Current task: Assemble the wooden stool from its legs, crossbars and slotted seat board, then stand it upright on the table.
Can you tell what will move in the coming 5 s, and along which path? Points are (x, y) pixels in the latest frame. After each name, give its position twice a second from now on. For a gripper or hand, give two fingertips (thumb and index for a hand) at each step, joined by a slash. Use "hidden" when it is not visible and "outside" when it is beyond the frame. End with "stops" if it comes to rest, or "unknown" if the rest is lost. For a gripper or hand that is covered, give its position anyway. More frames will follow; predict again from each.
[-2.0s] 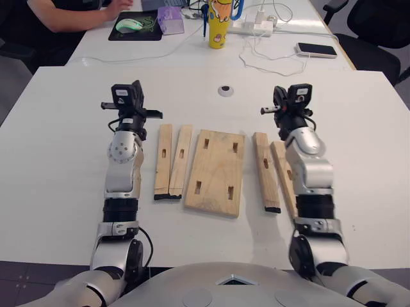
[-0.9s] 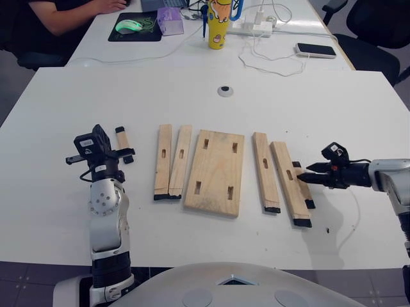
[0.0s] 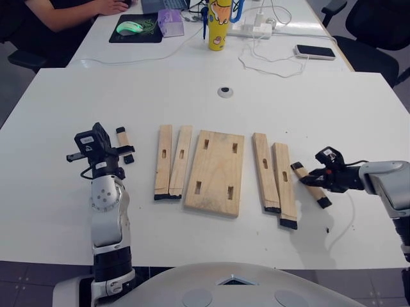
short black-tipped wooden crossbar: (311, 185) (302, 141) (277, 137) (251, 133) (226, 129) (207, 131) (187, 132) (167, 134) (166, 138) stops
left gripper: (95, 124)/(98, 123) (125, 110)/(132, 109) (157, 107)/(163, 108) (189, 104)/(195, 107) (222, 101)/(226, 106) (198, 104)/(203, 109) (174, 108)/(179, 113) (150, 111)/(156, 116) (148, 117)/(154, 121) (147, 120)/(153, 123) (146, 116)/(151, 120)
right gripper: (299, 180)/(309, 173) (294, 139)/(305, 134) (268, 135)/(280, 129) (243, 131)/(254, 124) (217, 127)/(229, 120) (221, 127)/(233, 121) (226, 128)/(238, 122) (230, 129)/(242, 123) (228, 130)/(240, 123) (225, 132)/(237, 125) (220, 135)/(231, 129)
human hand: (123, 2)/(129, 6) (114, 1)/(122, 5) (119, 1)/(126, 4) (124, 0)/(130, 3) (129, 0)/(135, 2) stops

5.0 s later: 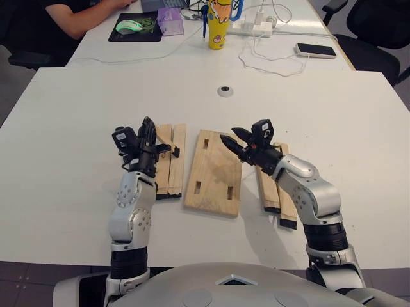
long wooden leg: (177, 161) (179, 164) (177, 170) (176, 169) (176, 169) (176, 169) (176, 169) (176, 169) (176, 169) (176, 168) (177, 164)
short black-tipped wooden crossbar: (163, 138) (171, 139) (176, 148) (176, 148) (177, 148) (177, 149) (177, 149) (177, 149) (177, 149) (177, 148) (178, 144)
left gripper: (146, 116)/(151, 120) (164, 118)/(167, 121) (173, 130)/(177, 133) (173, 132)/(177, 134) (147, 100)/(169, 107) (180, 58)/(184, 58) (197, 85)/(200, 85) (187, 62)/(192, 62) (184, 63)/(188, 62) (187, 94)/(192, 95) (152, 65)/(160, 66)
right gripper: (220, 135)/(231, 129) (216, 137)/(227, 129) (217, 144)/(229, 135) (217, 142)/(229, 133) (217, 143)/(230, 134) (218, 140)/(231, 132) (217, 139)/(229, 131) (215, 136)/(228, 129) (215, 135)/(228, 127) (216, 135)/(229, 128) (219, 136)/(232, 129)

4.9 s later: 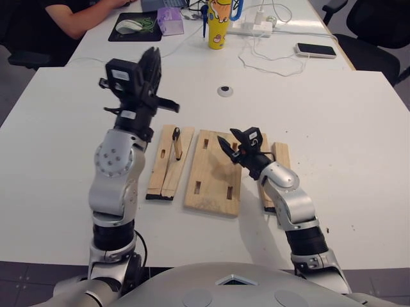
long wooden leg: (177, 164) (177, 164) (177, 164) (177, 163) (178, 164) (177, 163) (183, 117) (219, 111) (227, 127) (250, 117) (274, 107)
short black-tipped wooden crossbar: (177, 144) (178, 144) (178, 144) (173, 143) (174, 143) (174, 142) (172, 97) (183, 84) (190, 100) (218, 92) (246, 83)
left gripper: (152, 47)/(158, 48) (152, 134)/(168, 140) (163, 156)/(184, 163) (167, 165)/(190, 172) (163, 170)/(187, 177) (164, 169)/(181, 174) (172, 129)/(188, 135) (192, 130)/(204, 140) (197, 148)/(208, 157) (195, 148)/(205, 162) (192, 148)/(202, 167)
right gripper: (217, 136)/(230, 129) (228, 138)/(242, 132) (228, 139)/(242, 132) (228, 139)/(242, 133) (228, 139)/(241, 134) (231, 134)/(244, 129) (246, 109)/(262, 109) (245, 98)/(251, 102) (248, 95)/(237, 99) (271, 89)/(265, 93) (294, 83)/(293, 88)

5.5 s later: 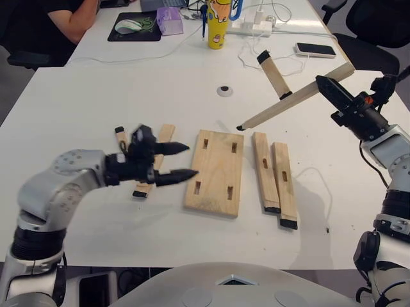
slotted wooden seat board: (215, 173) (215, 165) (214, 158) (210, 152) (206, 148) stops
long wooden leg: (297, 97) (287, 95) (278, 93) (274, 96) (268, 102) (256, 118) (244, 123) (240, 129) (241, 133) (242, 136) (242, 138)
short black-tipped wooden crossbar: (274, 75) (265, 72) (255, 72) (243, 79) (232, 90) (220, 113) (208, 125) (203, 136) (204, 138) (204, 141) (204, 143)
left gripper: (190, 148)/(199, 172) (212, 161)/(215, 187) (227, 170)/(227, 197) (214, 161)/(216, 188) (203, 156)/(207, 182) (198, 160)/(202, 183) (195, 158)/(199, 180) (194, 159)/(198, 181) (195, 160)/(200, 182) stops
right gripper: (316, 76)/(321, 82) (305, 73)/(310, 79) (295, 72)/(300, 76) (288, 75)/(291, 73) (279, 82)/(281, 74) (261, 101)/(261, 90) (246, 114)/(245, 99) (240, 128)/(238, 110) (241, 141)/(242, 122) (242, 155)/(245, 134) (253, 130)/(259, 113)

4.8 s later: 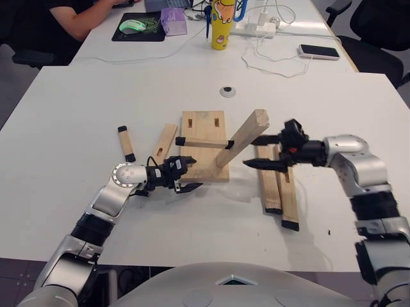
long wooden leg: (266, 172) (266, 172) (266, 172) (266, 172) (266, 172) (266, 172) (266, 172) (265, 172) (265, 171) (266, 158) (269, 117)
left gripper: (197, 161)/(203, 184) (196, 161)/(203, 183) (195, 161)/(203, 183) (195, 161)/(202, 183) (191, 162)/(201, 183) (190, 163)/(201, 184) (191, 163)/(202, 183) (191, 163)/(202, 183) (193, 162)/(204, 183) (195, 162)/(206, 182) (199, 159)/(210, 178)
right gripper: (243, 162)/(247, 141) (269, 81)/(276, 71) (296, 0)/(304, 0) (295, 1)/(302, 0) (258, 153)/(266, 151) (250, 162)/(266, 159) (247, 162)/(267, 158) (244, 162)/(269, 158) (248, 162)/(269, 158) (256, 152)/(271, 148) (263, 116)/(278, 111)

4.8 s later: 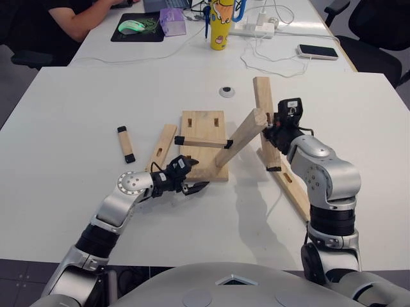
slotted wooden seat board: (204, 146) (203, 140) (204, 140) (204, 141) (204, 141) (204, 141) (204, 141) (204, 141) (204, 141) (204, 140) (205, 135)
long wooden leg: (242, 138) (240, 129) (242, 127) (243, 128) (243, 128) (243, 128) (243, 128) (243, 128) (243, 128) (244, 126) (249, 116)
long wooden leg: (267, 123) (271, 109) (301, 66) (300, 66) (240, 151) (233, 170) (227, 176) (204, 164) (181, 151) (160, 137) (149, 115)
short black-tipped wooden crossbar: (204, 142) (204, 135) (206, 134) (206, 135) (206, 135) (206, 135) (206, 135) (206, 135) (206, 135) (208, 134) (214, 127)
left gripper: (199, 162)/(209, 182) (200, 154)/(212, 173) (200, 150)/(212, 170) (204, 151)/(217, 176) (205, 143)/(215, 167) (206, 145)/(217, 159) (202, 141)/(219, 153) (184, 131)/(196, 142) (165, 121)/(173, 131) (147, 109)/(153, 118) (135, 91)/(145, 101)
right gripper: (262, 125)/(275, 118) (264, 102)/(281, 101) (301, 45)/(314, 48) (302, 61)/(314, 59) (236, 155)/(242, 140) (230, 176)/(234, 158) (225, 182)/(228, 164) (226, 179)/(232, 161) (227, 175)/(235, 159) (226, 170)/(235, 156) (217, 161)/(223, 153)

